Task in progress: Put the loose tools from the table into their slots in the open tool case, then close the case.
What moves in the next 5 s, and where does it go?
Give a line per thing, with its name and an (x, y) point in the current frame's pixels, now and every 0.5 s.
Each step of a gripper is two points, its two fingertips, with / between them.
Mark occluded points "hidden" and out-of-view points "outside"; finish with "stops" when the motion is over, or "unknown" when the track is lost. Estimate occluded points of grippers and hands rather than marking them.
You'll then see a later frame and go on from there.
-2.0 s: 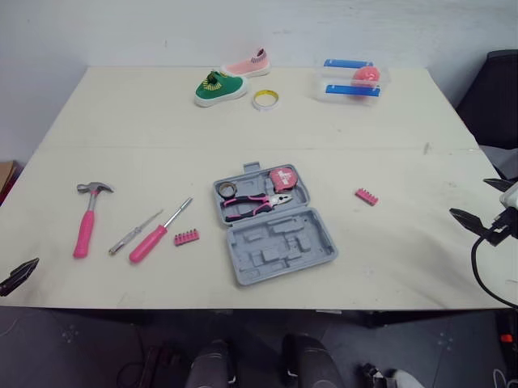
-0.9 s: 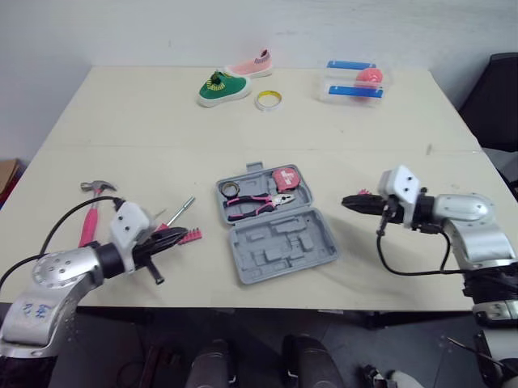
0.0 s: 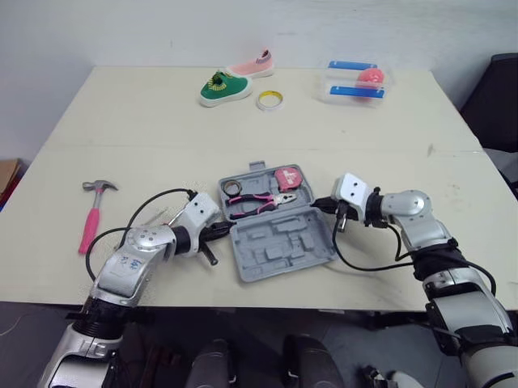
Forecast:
grey tool case: (277, 221) (287, 228) (287, 229) (282, 228) (282, 228) (279, 229) (279, 229) (279, 229) (279, 229) (286, 229) (286, 229)
clear tester screwdriver: (140, 230) (148, 226) hidden (140, 230) (140, 231) (138, 232) (136, 232) (138, 230) (140, 221) (259, 217) (276, 231)
pink-handled hammer: (94, 215) (104, 209) (101, 211) (94, 215) (95, 215) (92, 217) (91, 218) (91, 217) (91, 217) (100, 212) (101, 212)
left gripper: (236, 223)/(236, 225) (244, 221)/(245, 223) (226, 218)/(227, 221) (103, 202)/(131, 227) outside (94, 223)/(119, 247) (118, 222)/(142, 242) (134, 226)/(148, 238) (142, 222)/(143, 226) (259, 214)/(261, 224) (271, 230)/(272, 235)
right gripper: (312, 203)/(311, 205) (325, 218)/(325, 221) (355, 220)/(355, 223) (436, 210)/(411, 243) (452, 229)/(427, 259) (370, 208)/(356, 249) (354, 205)/(342, 250) (350, 204)/(338, 250) (352, 205)/(341, 251) (366, 208)/(352, 251) (364, 209)/(350, 253)

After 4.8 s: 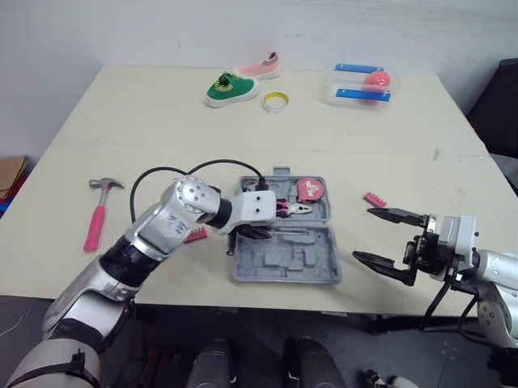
clear tester screwdriver: (276, 232) (277, 229) (279, 228) (280, 226) (281, 226) (281, 226) (283, 227) (275, 227) (270, 228) (267, 228) (266, 228)
pink-handled hammer: (100, 213) (102, 210) (106, 208) (107, 207) (109, 206) (109, 207) (114, 208) (103, 214) (96, 217) (92, 219) (91, 219)
pink-handled screwdriver: hidden hidden hidden hidden (178, 224) (178, 224) (182, 226) (173, 230) (167, 232) (163, 233) (162, 233)
pink bit holder: (375, 200) (377, 200) (381, 202) (383, 203) (384, 204) (383, 204) (384, 207) (376, 203) (372, 201) stops
left gripper: (270, 232)/(272, 237) (271, 226)/(272, 231) (275, 230)/(277, 235) (284, 229)/(285, 234) (288, 219)/(288, 223) (286, 221)/(286, 225) (287, 224)/(287, 227) (219, 198)/(225, 214) (134, 201)/(153, 214) (50, 213)/(83, 219) (48, 221)/(85, 223)
right gripper: (366, 210)/(352, 254) (362, 207)/(346, 251) (362, 208)/(346, 252) (362, 213)/(347, 257) (364, 217)/(349, 260) (367, 221)/(352, 263) (369, 219)/(353, 261) (392, 214)/(374, 254) (406, 207)/(386, 246) (416, 201)/(394, 238) (374, 198)/(358, 244)

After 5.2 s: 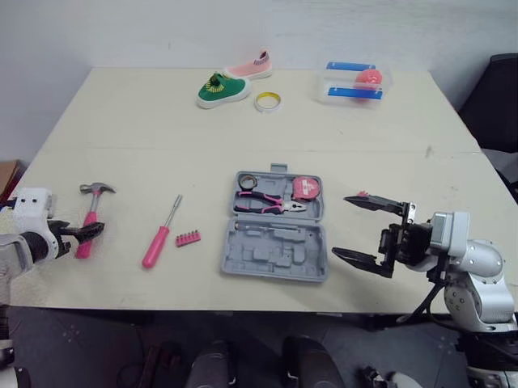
grey tool case: (276, 226) (280, 226) (280, 226) (281, 226) (282, 225) (284, 225) (286, 225) (290, 225) (291, 226) stops
clear tester screwdriver: (266, 228) (270, 227) (271, 227) (272, 227) (273, 226) (275, 226) (277, 226) (281, 226) (282, 226) (284, 230) (281, 230)
pink-handled hammer: (91, 218) (96, 214) (189, 206) (260, 218) (281, 235) (282, 237) (284, 238) (288, 239) (289, 240) (289, 243) (287, 244)
pink-handled screwdriver: (162, 233) (167, 230) (167, 230) (167, 230) (168, 230) hidden hidden (178, 224) (179, 224) (182, 228) (180, 230)
pink bit holder: (188, 238) (192, 236) (192, 236) (192, 236) (194, 235) (196, 234) (199, 233) hidden hidden hidden hidden
pink bit holder: (369, 199) (373, 200) (373, 200) (374, 200) (375, 201) (377, 201) (379, 202) (383, 204) (385, 205) (383, 210) (381, 209)
left gripper: (70, 223)/(104, 224) (94, 221)/(102, 223) (182, 206)/(187, 217) (249, 211)/(252, 227) (271, 225)/(273, 241) (276, 227)/(278, 246) (296, 206)/(297, 217) (294, 227)/(294, 232) (293, 236)/(293, 239) (296, 239)/(296, 243) (252, 224)/(259, 237)
right gripper: (343, 198)/(332, 250) (333, 196)/(322, 248) (348, 200)/(335, 248) (360, 208)/(345, 254) (365, 213)/(348, 258) (366, 215)/(348, 259) (368, 222)/(351, 265) (369, 224)/(353, 267) (370, 225)/(354, 268) (370, 227)/(354, 269) (387, 224)/(369, 265)

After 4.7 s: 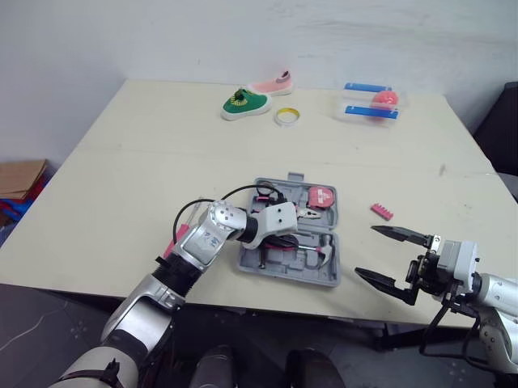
grey tool case: (292, 231) (289, 229) (285, 227) (279, 227) (276, 227) stops
clear tester screwdriver: (284, 231) (280, 230) (275, 229) (269, 230) (266, 229) stops
pink-handled hammer: (289, 245) (286, 244) (282, 243) (278, 243) (275, 243) stops
pink-handled screwdriver: (183, 230) (178, 230) (173, 231) (167, 234) (162, 236) (162, 237) (161, 240) (161, 244) (161, 245) (160, 251) (160, 252)
pink bit holder: hidden hidden (197, 237) (191, 239) (187, 241) (187, 240) (186, 241) (185, 241) (185, 241) (187, 242) (211, 247)
pink bit holder: (382, 212) (380, 207) (377, 203) (372, 201) (368, 199) stops
left gripper: (298, 241)/(298, 244) (221, 212)/(233, 232) (124, 199)/(150, 228) (48, 225)/(84, 246) (129, 219)/(151, 251) (177, 222)/(189, 252) (179, 227)/(189, 252) (182, 232)/(189, 252) (181, 233)/(189, 253) (184, 238)/(188, 250) (208, 241)/(209, 254)
right gripper: (371, 227)/(355, 270) (398, 222)/(379, 261) (432, 220)/(410, 255) (451, 226)/(427, 258) (405, 223)/(388, 259) (373, 218)/(359, 259) (366, 213)/(352, 255) (358, 209)/(345, 252) (358, 206)/(343, 249) (359, 205)/(343, 248) (355, 209)/(342, 253)

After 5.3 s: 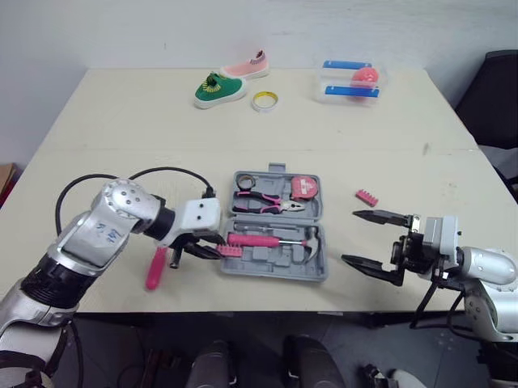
pink bit holder: (229, 251) (240, 251) (242, 249) (242, 248) (244, 248) (244, 248) (243, 249) (241, 251) (238, 251) stops
left gripper: (226, 242)/(225, 258) (236, 243)/(235, 258) (240, 236)/(240, 257) (242, 227)/(243, 255) (241, 233)/(240, 238) (243, 242)/(242, 246) (219, 222)/(224, 234) (123, 226)/(148, 243) (76, 224)/(112, 244) (159, 199)/(183, 234) (211, 203)/(226, 247)
right gripper: (352, 213)/(341, 257) (349, 217)/(337, 261) (348, 219)/(337, 263) (349, 221)/(338, 264) (350, 219)/(338, 262) (350, 220)/(338, 263) (399, 216)/(379, 251) (465, 229)/(431, 252) (483, 230)/(447, 248) (411, 201)/(389, 224) (383, 194)/(363, 214)

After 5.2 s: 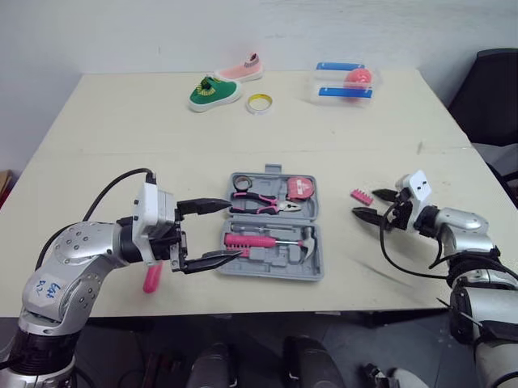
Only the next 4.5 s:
pink bit holder: (362, 197) (359, 196) (350, 198) (299, 231) (278, 250) (275, 254) stops
left gripper: (232, 205)/(243, 252) (232, 211)/(244, 259) (228, 216)/(236, 264) (210, 222)/(217, 272) (215, 232)/(222, 280) (216, 236)/(224, 283) (214, 234)/(223, 281) (211, 233)/(220, 279) stops
right gripper: (372, 192)/(352, 210) (365, 193)/(351, 206) (354, 195)/(347, 205) (303, 225)/(303, 239) (281, 242)/(281, 257) (278, 245)/(277, 260) (275, 239)/(276, 260) (277, 225)/(282, 256) (274, 242)/(274, 247) (275, 251)/(276, 254)

